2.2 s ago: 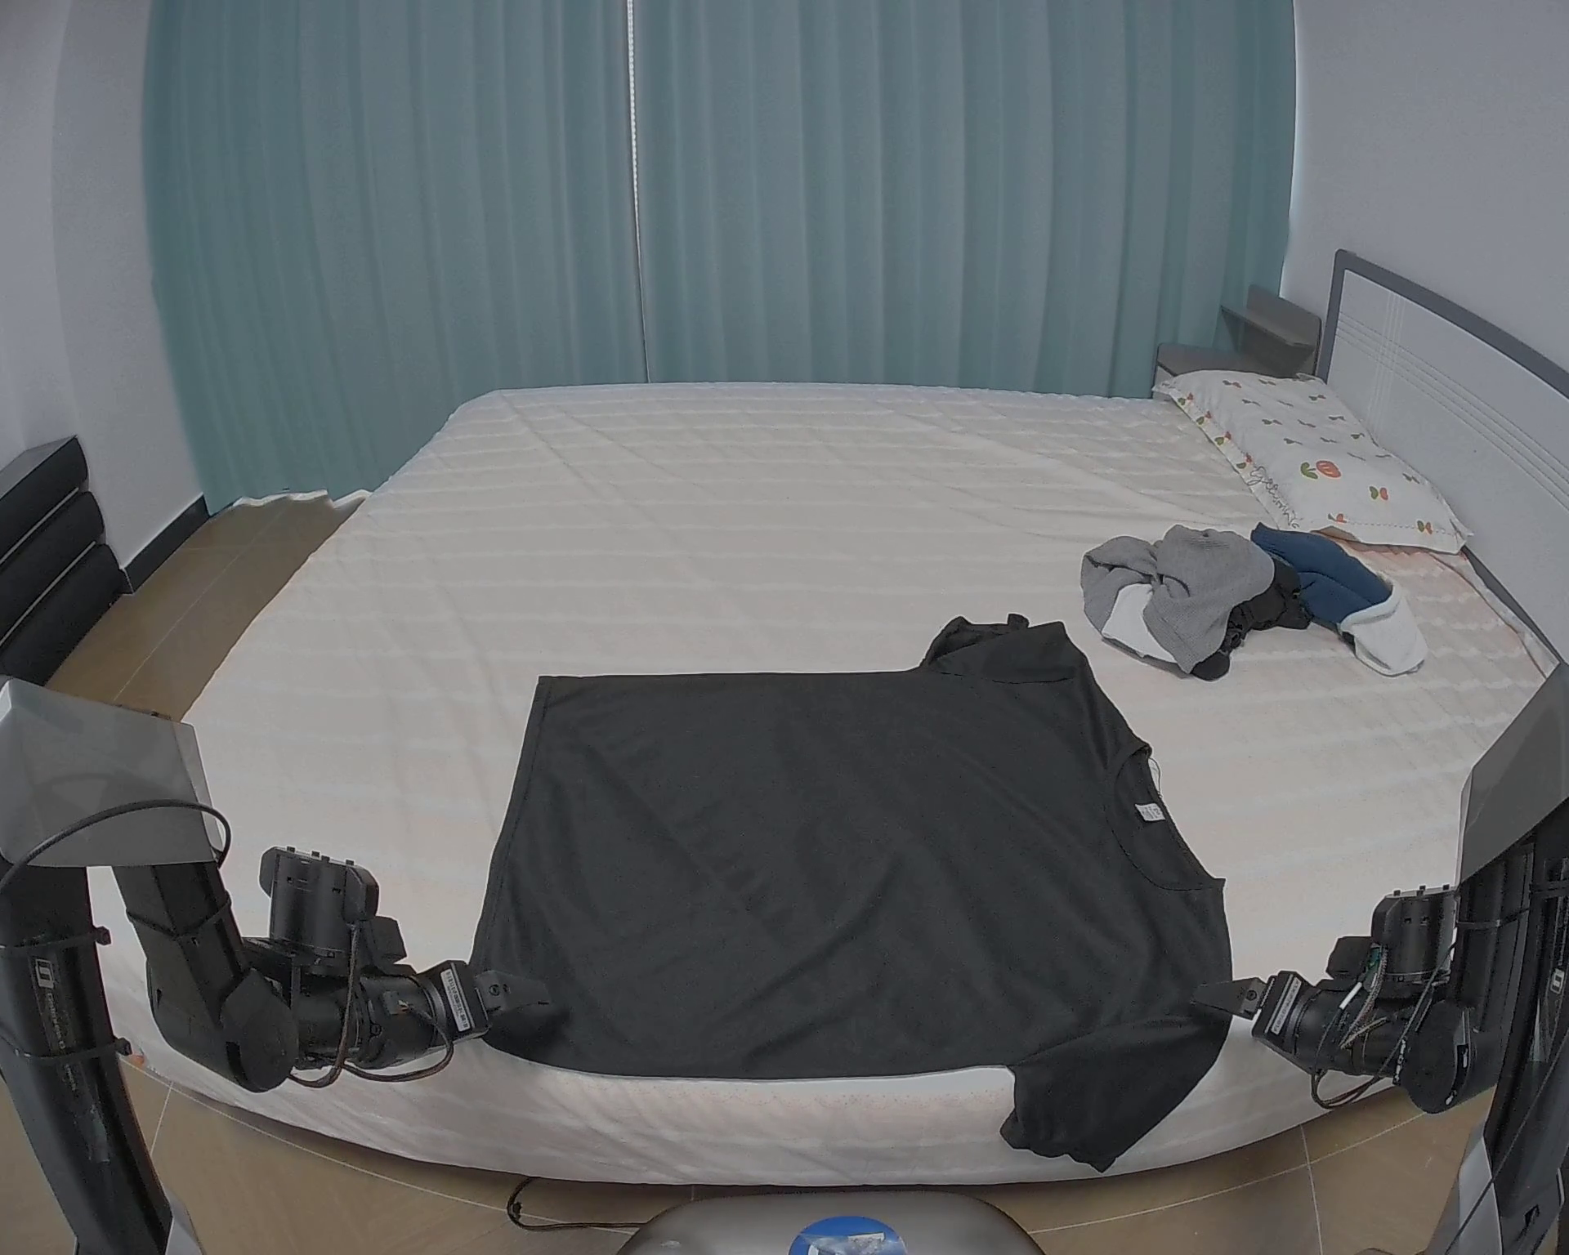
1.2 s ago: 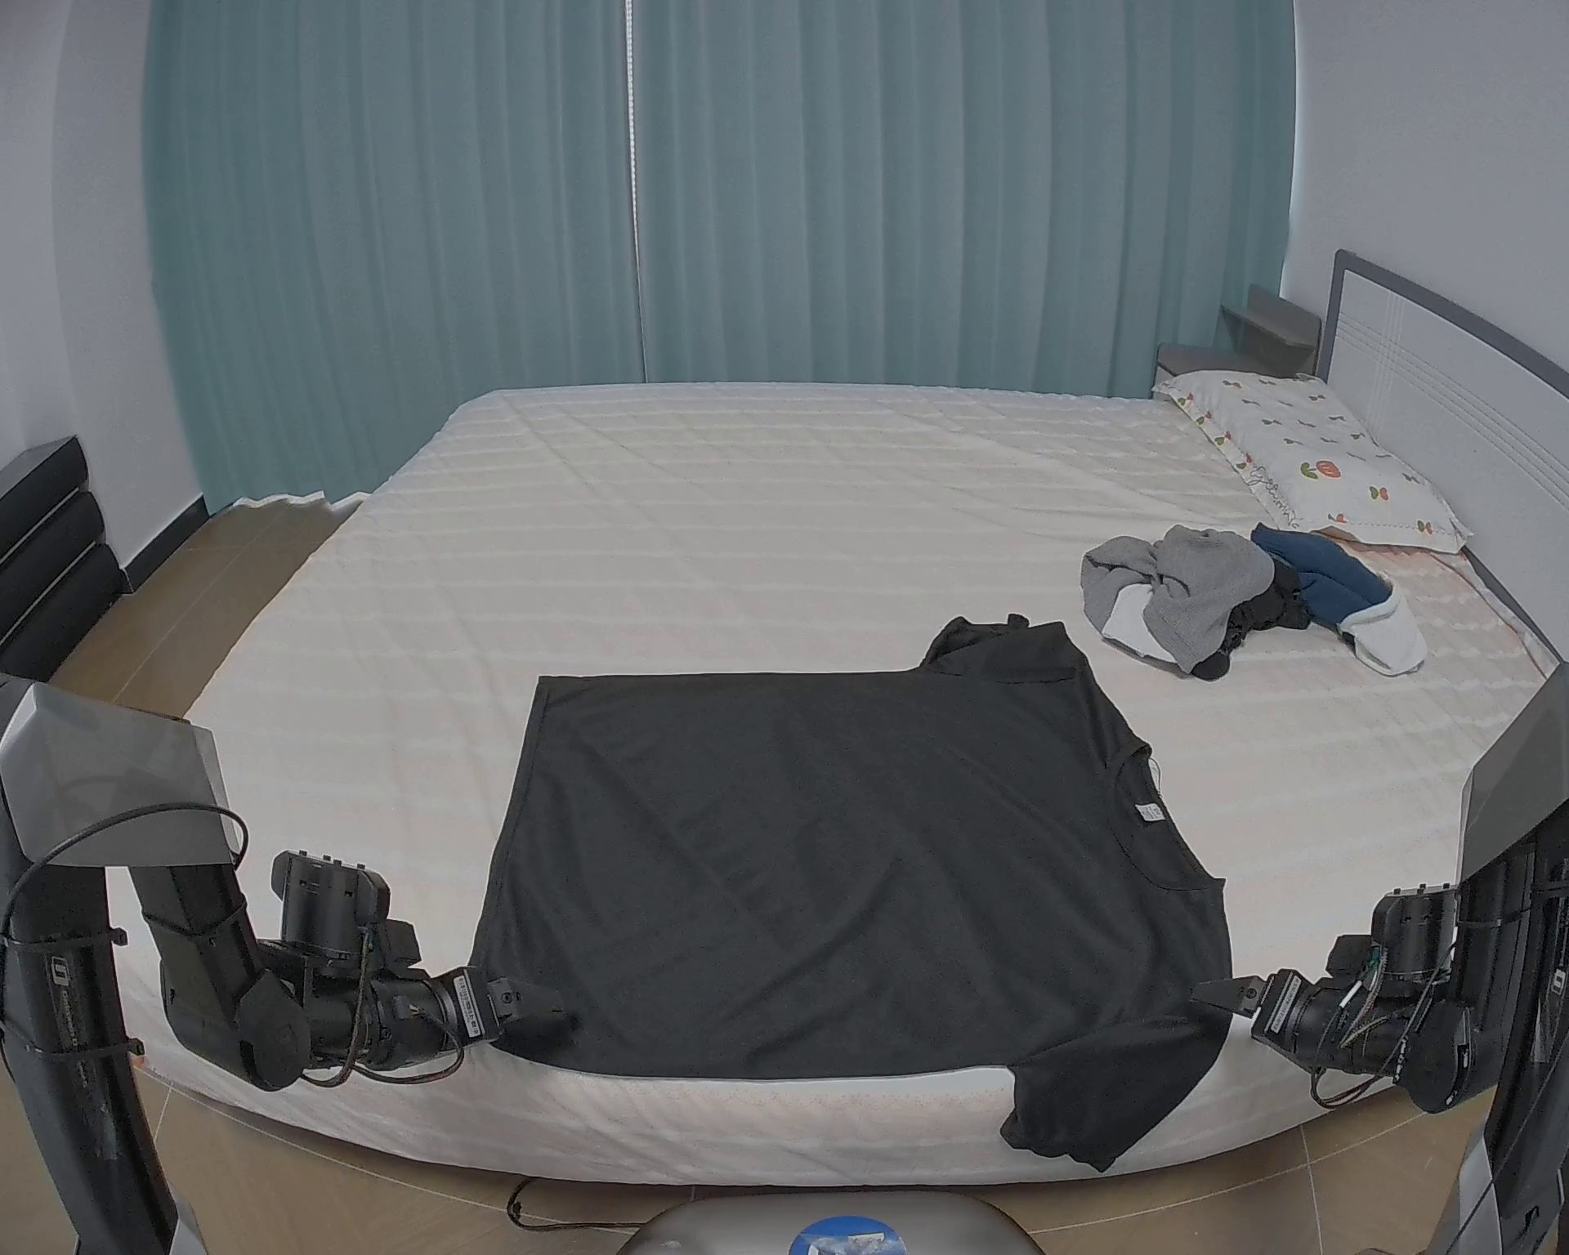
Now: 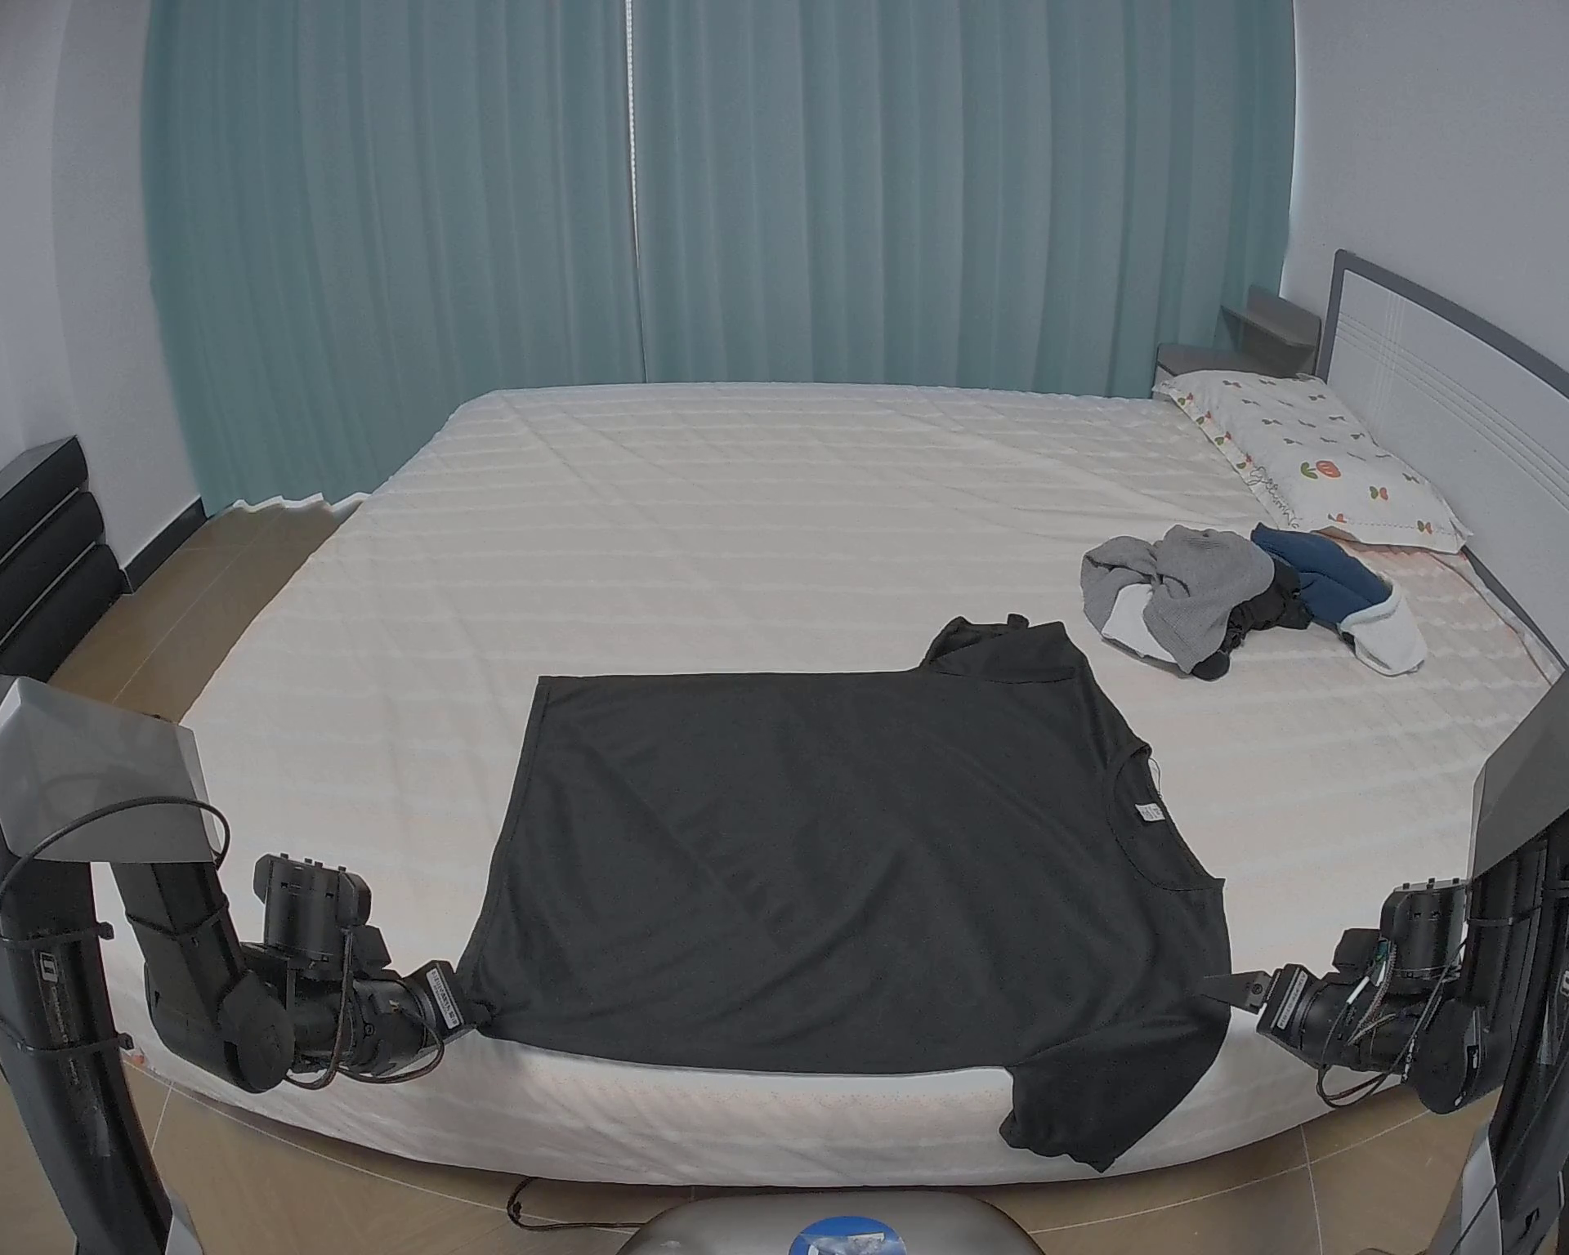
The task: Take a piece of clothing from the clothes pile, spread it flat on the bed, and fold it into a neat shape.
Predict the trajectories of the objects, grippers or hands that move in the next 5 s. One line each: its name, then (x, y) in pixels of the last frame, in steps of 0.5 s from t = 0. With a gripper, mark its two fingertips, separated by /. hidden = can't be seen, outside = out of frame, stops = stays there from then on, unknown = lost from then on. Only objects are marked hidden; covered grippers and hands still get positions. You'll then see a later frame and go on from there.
robot's right gripper: (1206, 979)/(1264, 1019) (1182, 992)/(1244, 1026) (1161, 968)/(1225, 1000) (1162, 972)/(1226, 1004) (1199, 953)/(1204, 956) (1195, 891)/(1198, 893) (1171, 879)/(1228, 914) (1171, 960)/(1230, 977) (1146, 1005)/(1208, 1009) (1173, 1008)/(1191, 1009) (1219, 1028)/(1223, 1028)

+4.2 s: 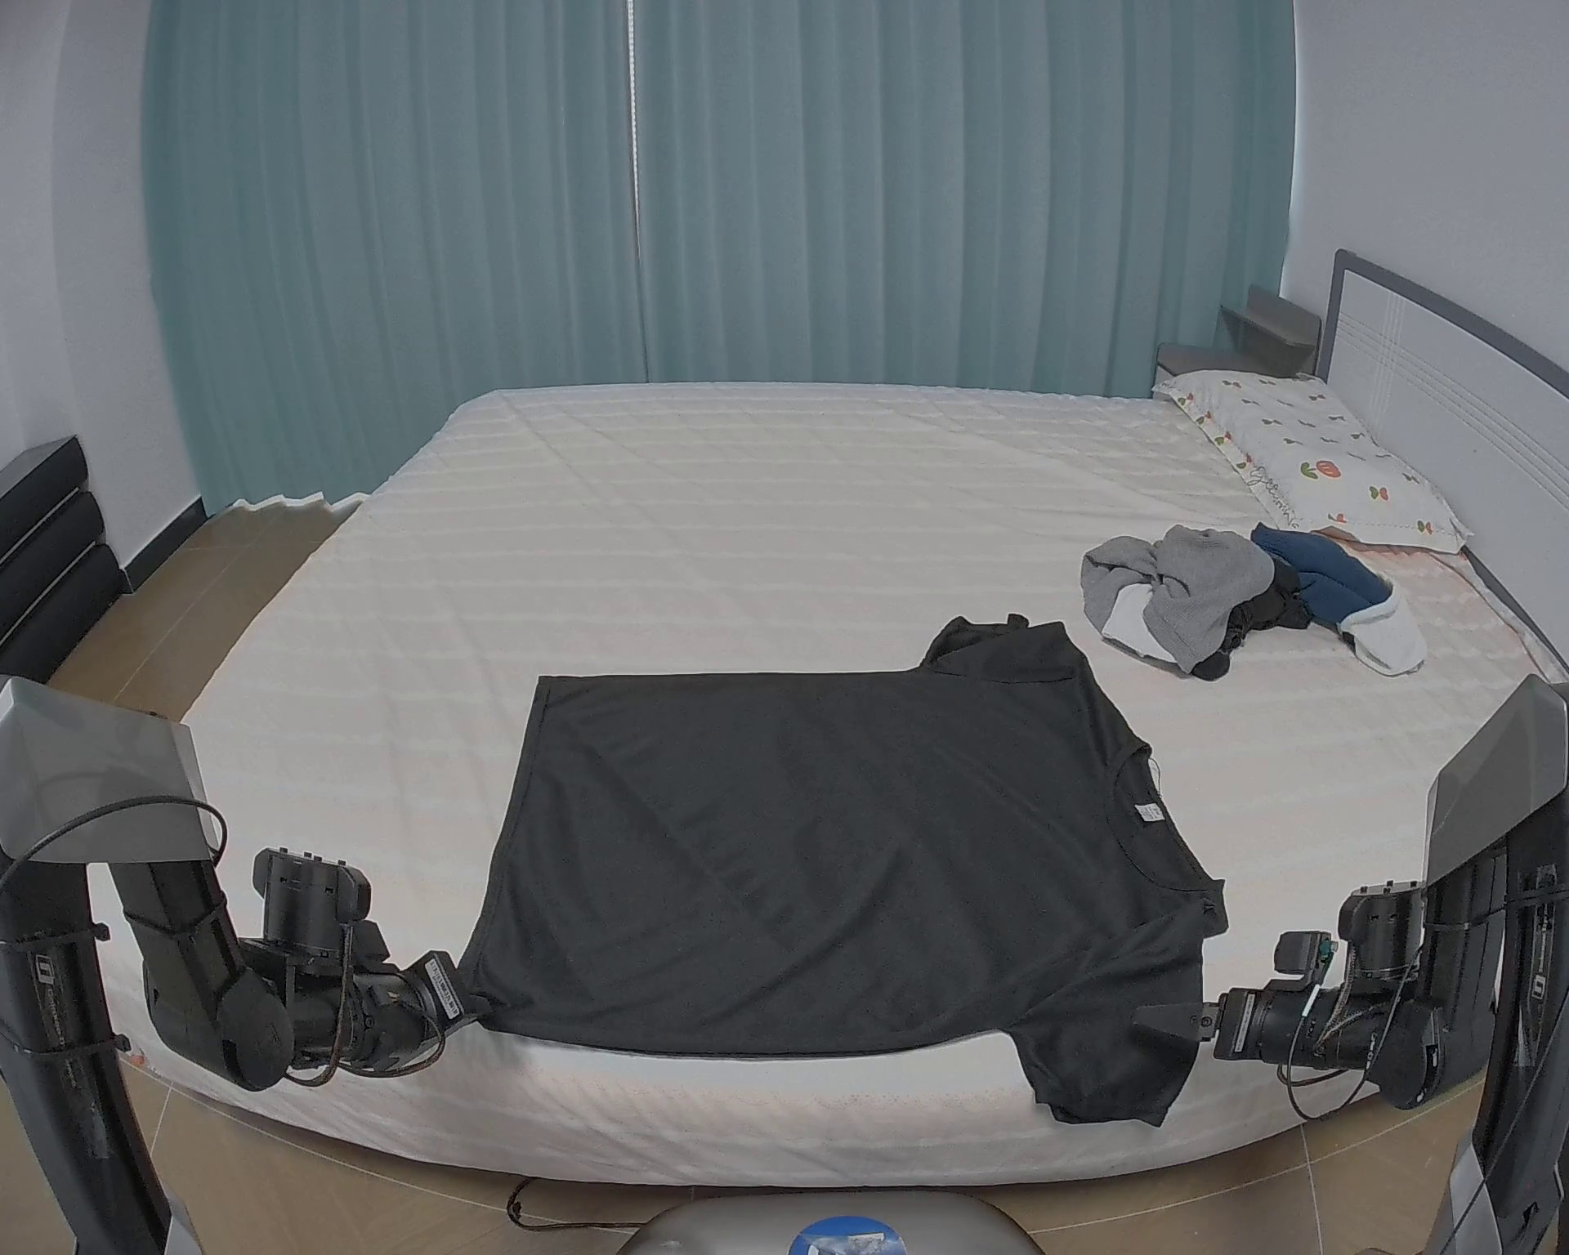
dark grey T-shirt: (858, 865) (858, 865) (860, 872) (860, 886) (860, 915) (860, 940) (860, 956) (858, 934) (857, 911) (855, 897) (853, 894)
robot's left gripper: (482, 1011)/(486, 1008) (481, 1012)/(486, 1009) (477, 1024)/(482, 1021) (465, 1066)/(471, 1064) (453, 1111)/(459, 1110) (438, 1142)/(444, 1143) (423, 1165)/(430, 1166) (444, 1059)/(450, 1058) (450, 959)/(456, 956) (432, 984)/(438, 982) (416, 960)/(423, 957)
robot's right gripper: (1141, 1003)/(1202, 1007) (1195, 1013)/(1198, 1013) (1234, 1019)/(1237, 1019) (1249, 1051)/(1253, 1051) (1269, 1071)/(1273, 1071) (1285, 1113)/(1289, 1112) (1301, 1115)/(1305, 1114) (1305, 1030)/(1310, 1029) (1280, 928)/(1284, 928) (1274, 929)/(1278, 929) (1267, 929)/(1271, 929)

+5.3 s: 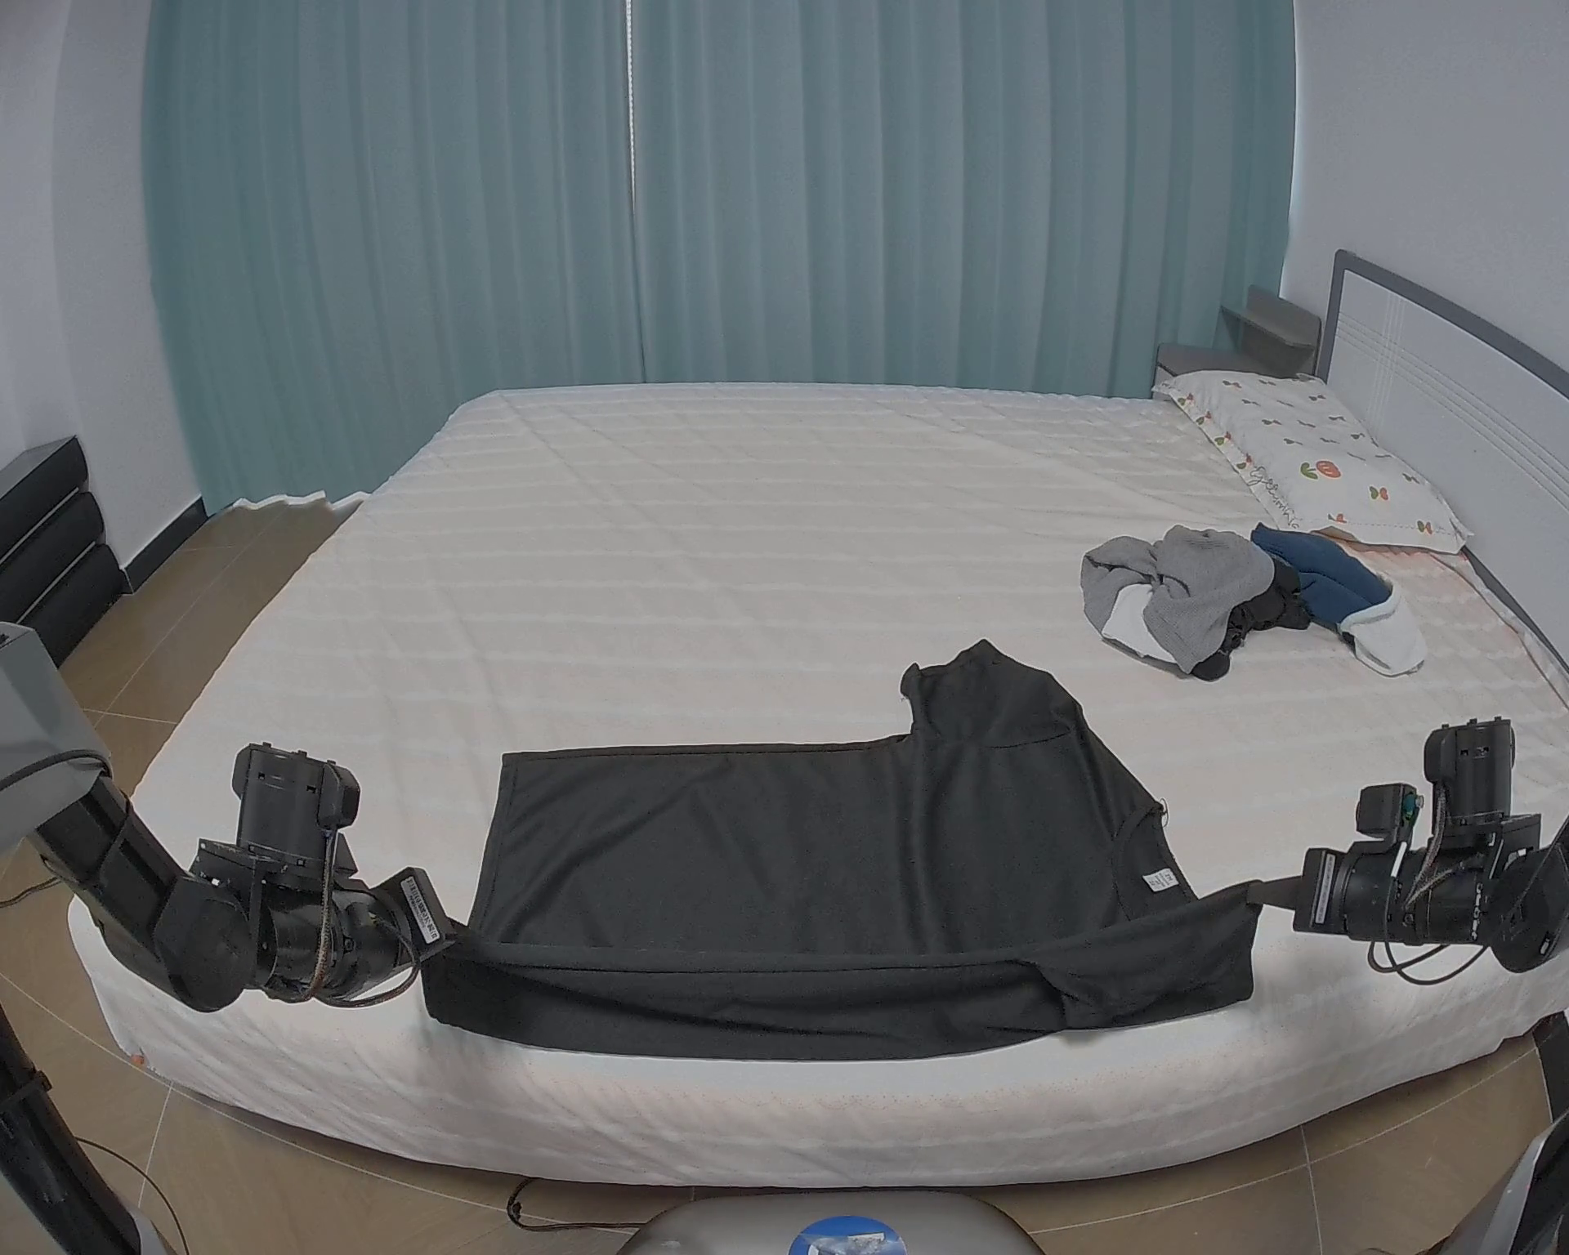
dark grey T-shirt: (853, 890) (853, 887) (853, 887) (853, 886) (853, 886) (852, 888) (849, 905) (846, 923) (838, 938) (810, 944) (799, 946)
robot's left gripper: (438, 938)/(443, 935) (446, 930)/(452, 926) (457, 915)/(463, 911) (481, 904)/(487, 900) (494, 900)/(499, 896) (457, 933)/(535, 864) (453, 913)/(512, 822) (457, 934)/(516, 841) (463, 952)/(529, 860) (453, 1005)/(542, 939) (446, 995)/(532, 930)
robot's right gripper: (1256, 882)/(1260, 882) (1248, 877)/(1252, 878) (1233, 859)/(1236, 860) (1203, 853)/(1206, 854) (1177, 847)/(1180, 849) (1149, 807)/(1203, 860) (1167, 803)/(1195, 887) (1173, 819)/(1195, 900) (1172, 825)/(1194, 906) (1170, 823)/(1192, 902) (1166, 836)/(1189, 915)

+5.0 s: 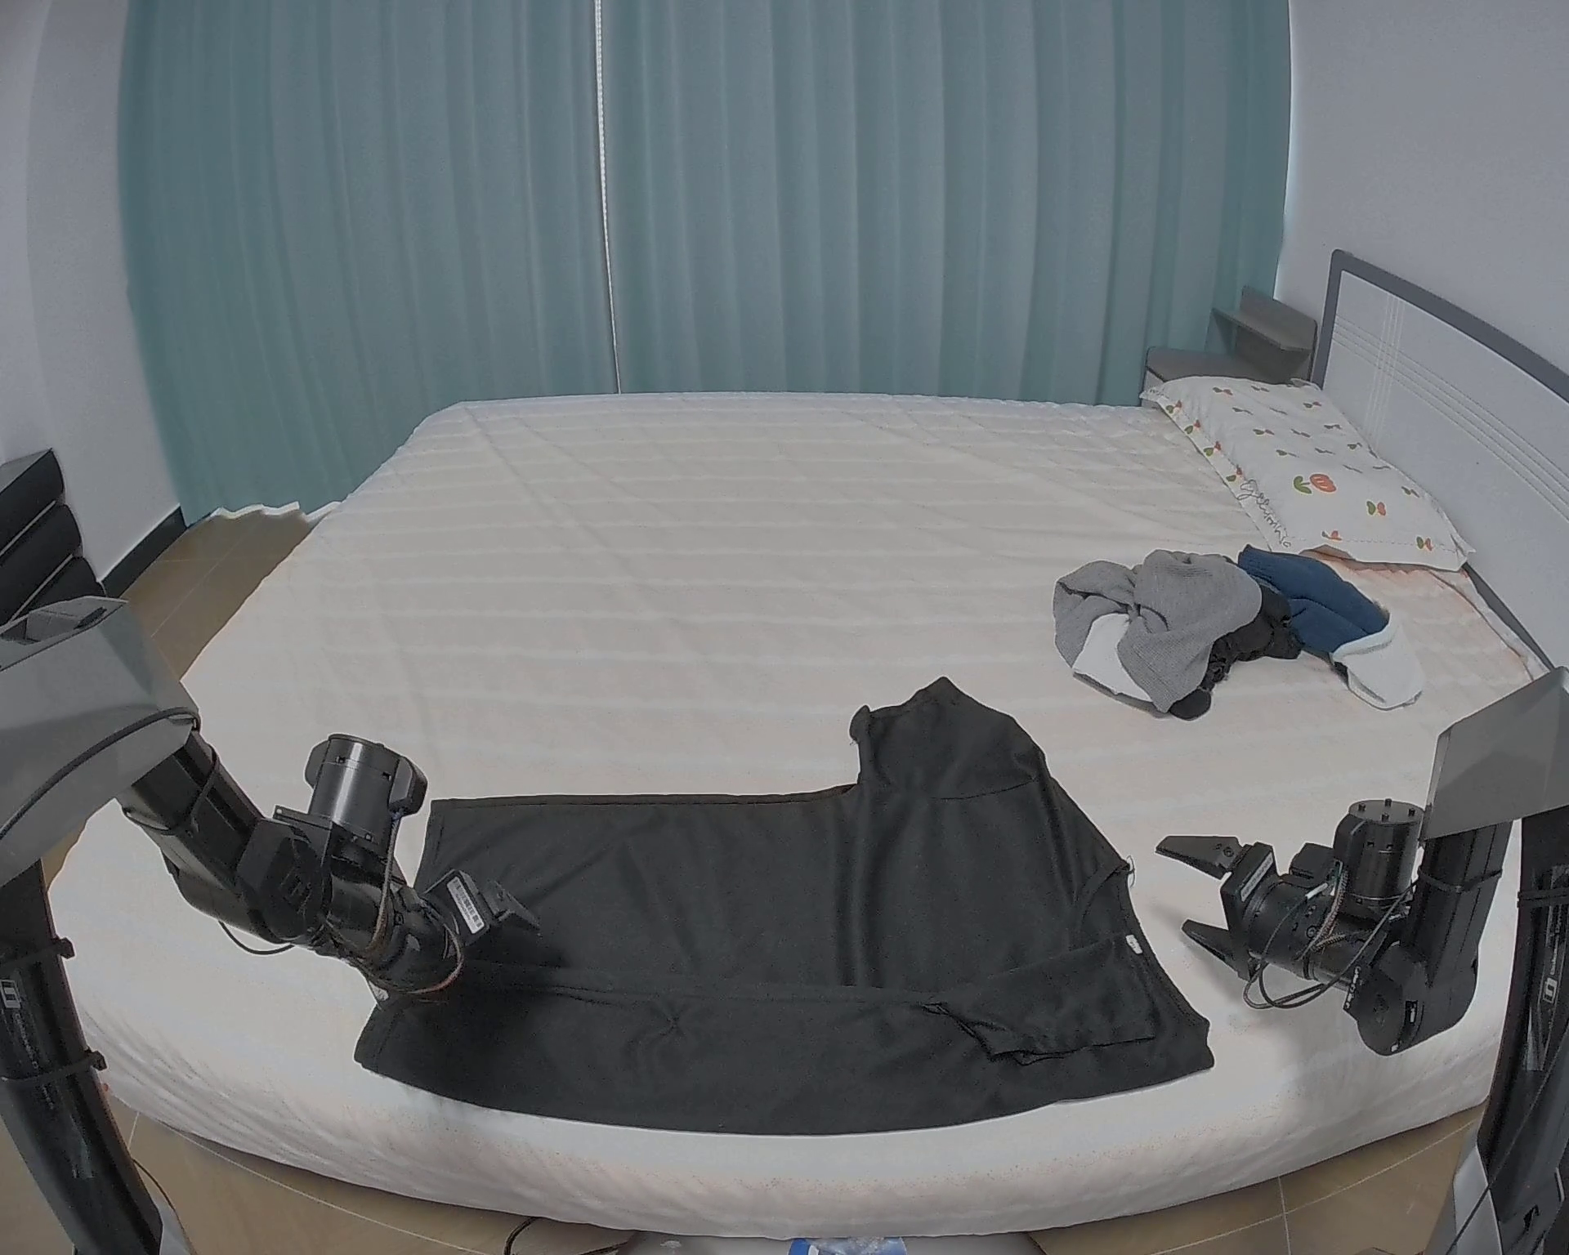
robot's left gripper: (446, 995)/(532, 930) (431, 934)/(496, 850) (414, 912)/(468, 823) (404, 932)/(470, 864) (417, 949)/(487, 886) (410, 970)/(483, 911) (408, 969)/(483, 912) (444, 950)/(448, 947) (431, 949)/(435, 946) stops
robot's right gripper: (1166, 836)/(1189, 915) (1165, 840)/(1189, 917) (1164, 842)/(1188, 919) (1163, 842)/(1187, 919) (1157, 852)/(1184, 926) (1157, 852)/(1184, 926) (1156, 855)/(1184, 927) (1155, 854)/(1185, 925) (1116, 855)/(1158, 913) (1083, 861)/(1141, 904) (1070, 885)/(1127, 918)

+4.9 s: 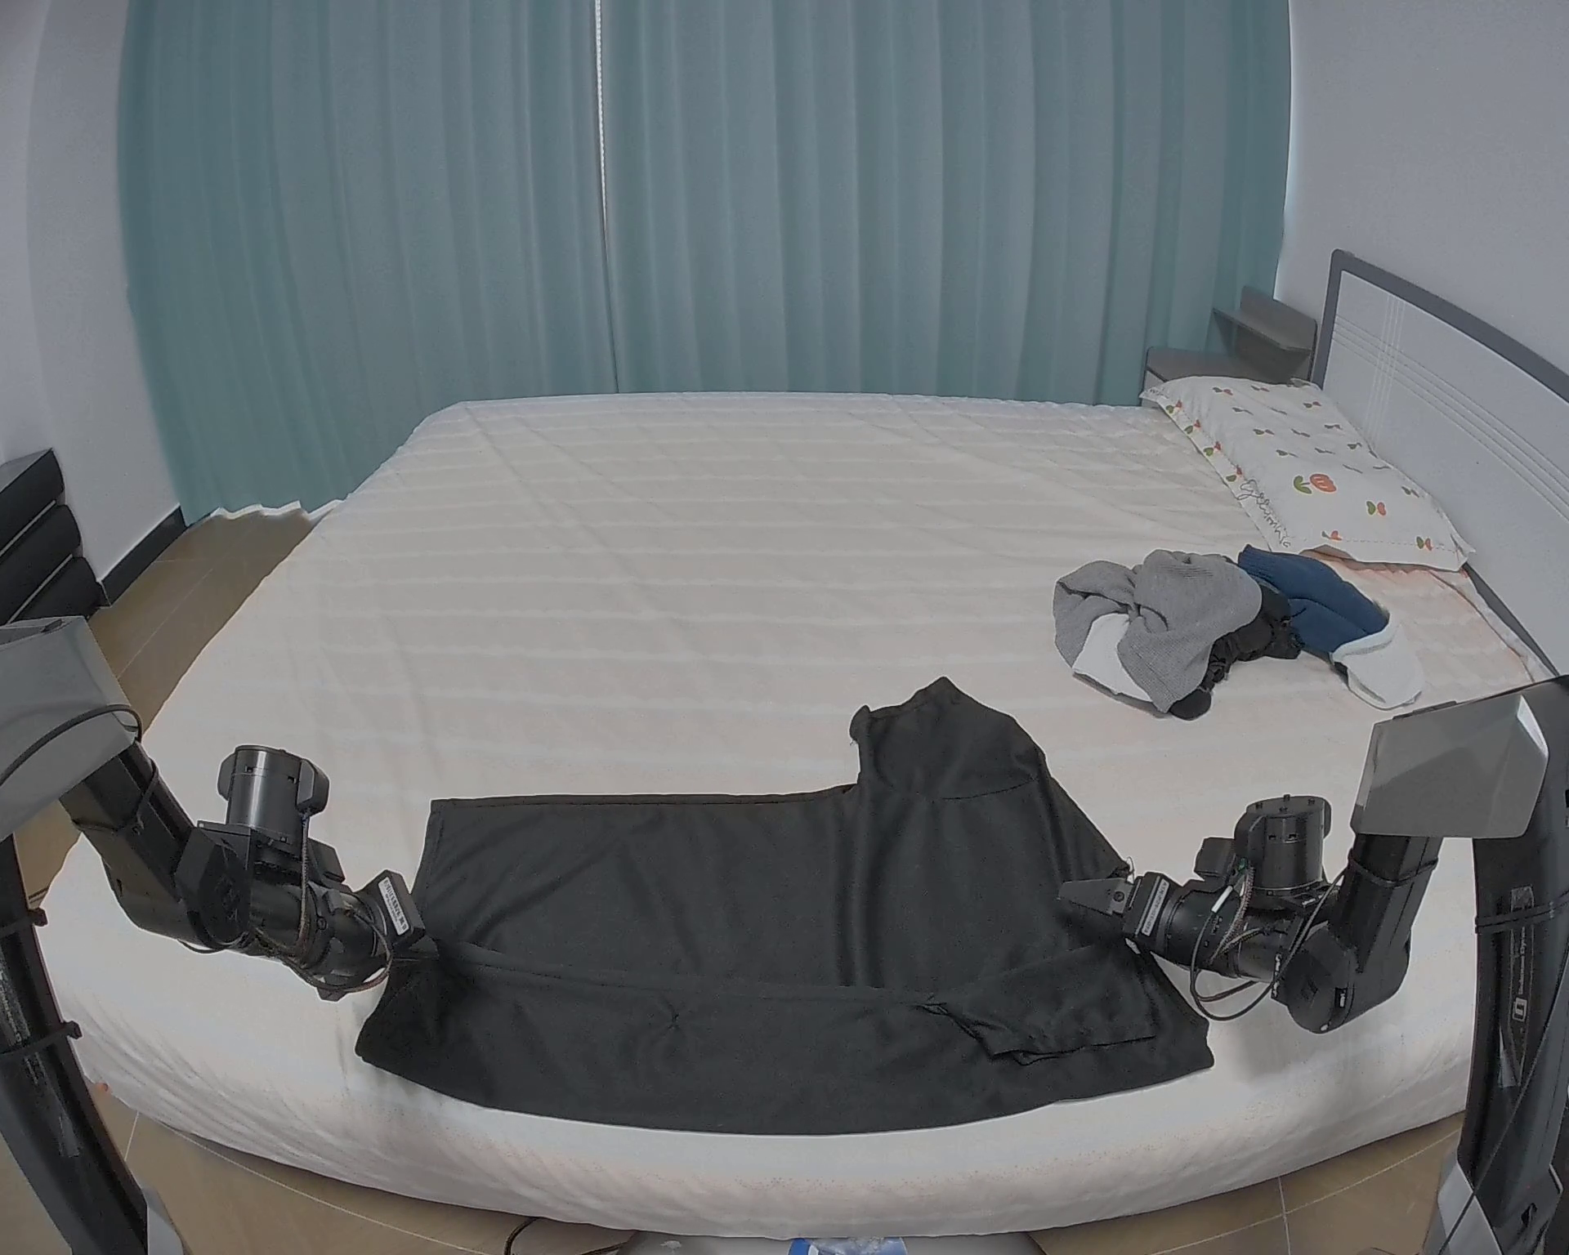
robot's left gripper: (429, 954)/(433, 951) (428, 956)/(433, 953) (414, 962)/(418, 959) (412, 964)/(417, 961) (388, 974)/(448, 937) (389, 969)/(465, 908) (451, 992)/(528, 924) (411, 989)/(490, 930) (394, 960)/(468, 893) stops
robot's right gripper: (1067, 880)/(1129, 915) (1110, 911)/(1113, 913) (1117, 872)/(1121, 874) (1107, 864)/(1110, 866) (1094, 867)/(1115, 880) (1104, 833)/(1149, 904) (1096, 867)/(1138, 946) (1078, 895)/(1126, 969) (1048, 933)/(1111, 1001) (1028, 942)/(1094, 1009) (1020, 944)/(1090, 1012)

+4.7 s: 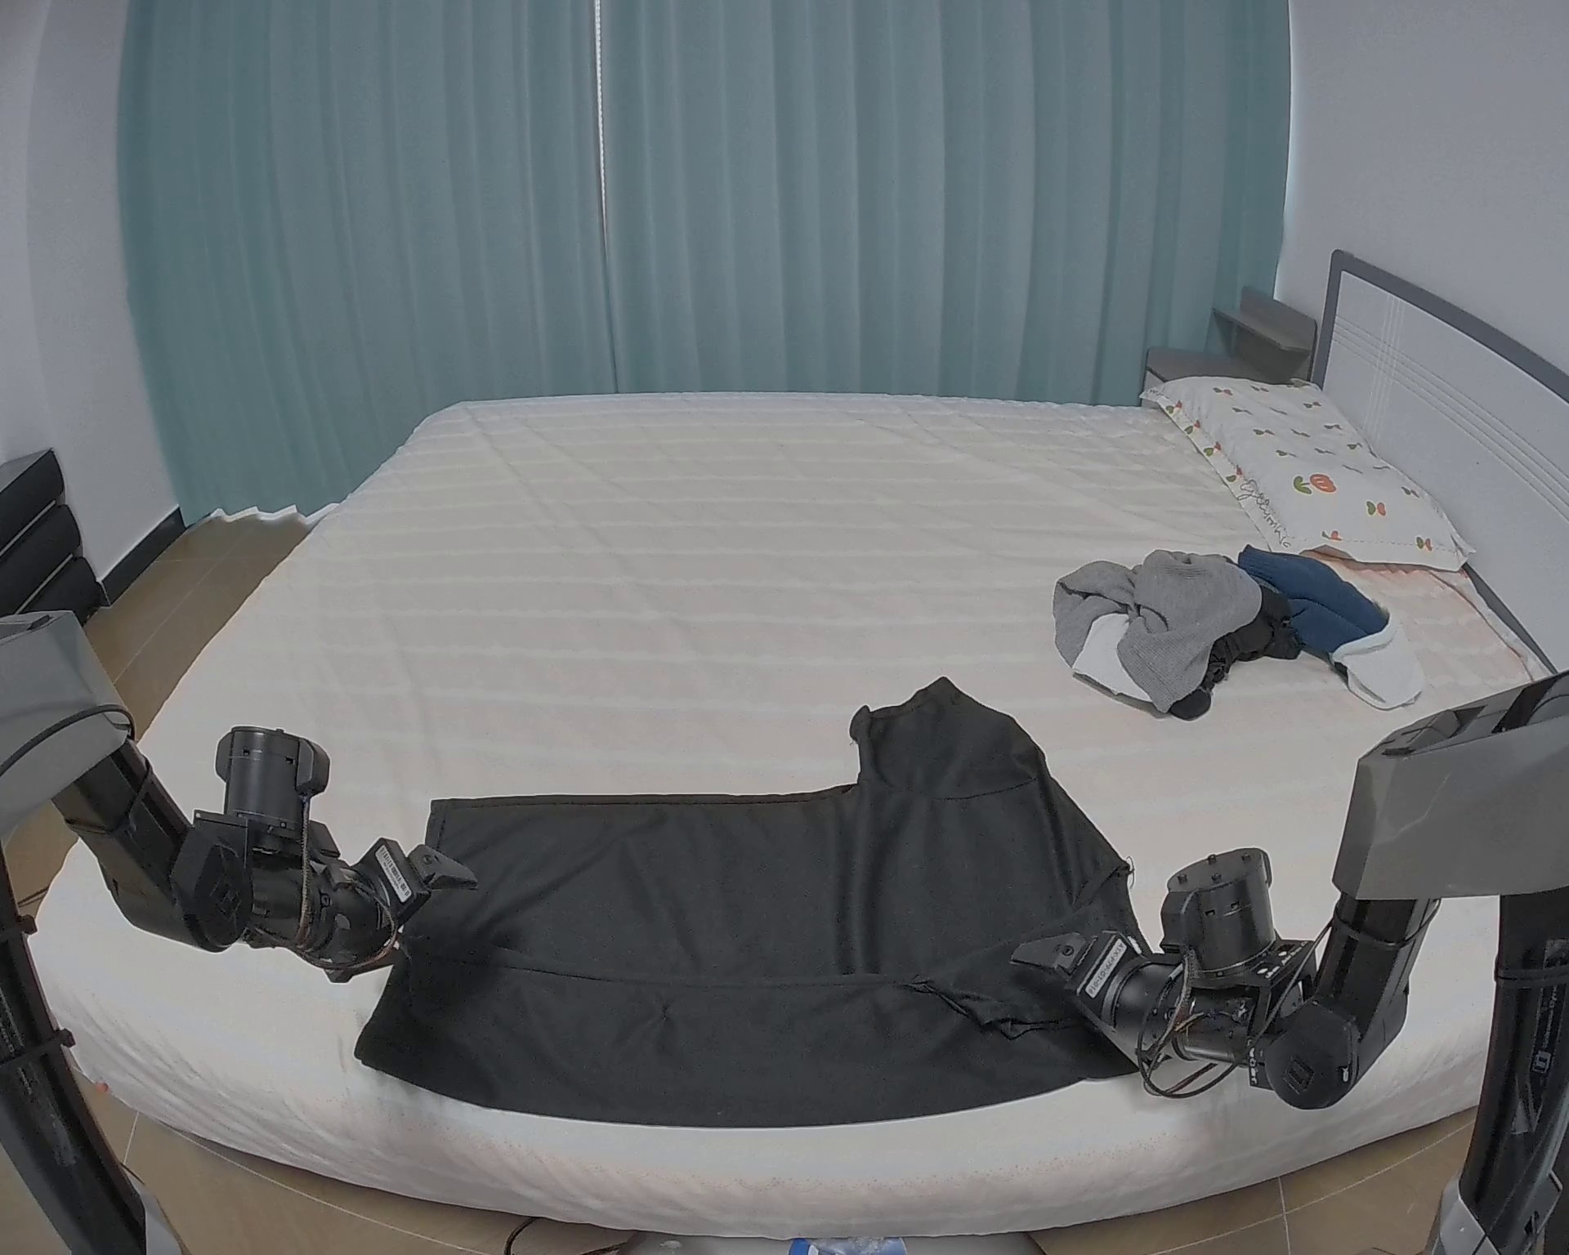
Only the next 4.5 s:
dark grey T-shirt: (799, 941) (799, 941) (799, 941) (799, 941) (799, 941) (799, 941) (799, 941) (799, 943) (808, 955) (819, 968)
robot's left gripper: (400, 954)/(472, 884) (401, 956)/(473, 887) (402, 961)/(474, 894) (402, 960)/(473, 892) (402, 959)/(474, 891) (402, 958)/(473, 889) (402, 948)/(472, 878) (398, 928)/(467, 857) (394, 927)/(462, 853) (398, 906)/(460, 826)
robot's right gripper: (1022, 943)/(1090, 1010) (1027, 937)/(1097, 1008) (1015, 963)/(1089, 1029) (1053, 990)/(1062, 998) (1069, 989)/(1073, 993) (1082, 982)/(1086, 986) (1059, 969)/(1102, 1008) (1043, 934)/(1112, 1007) (1046, 930)/(1113, 1004) (1051, 923)/(1118, 998)

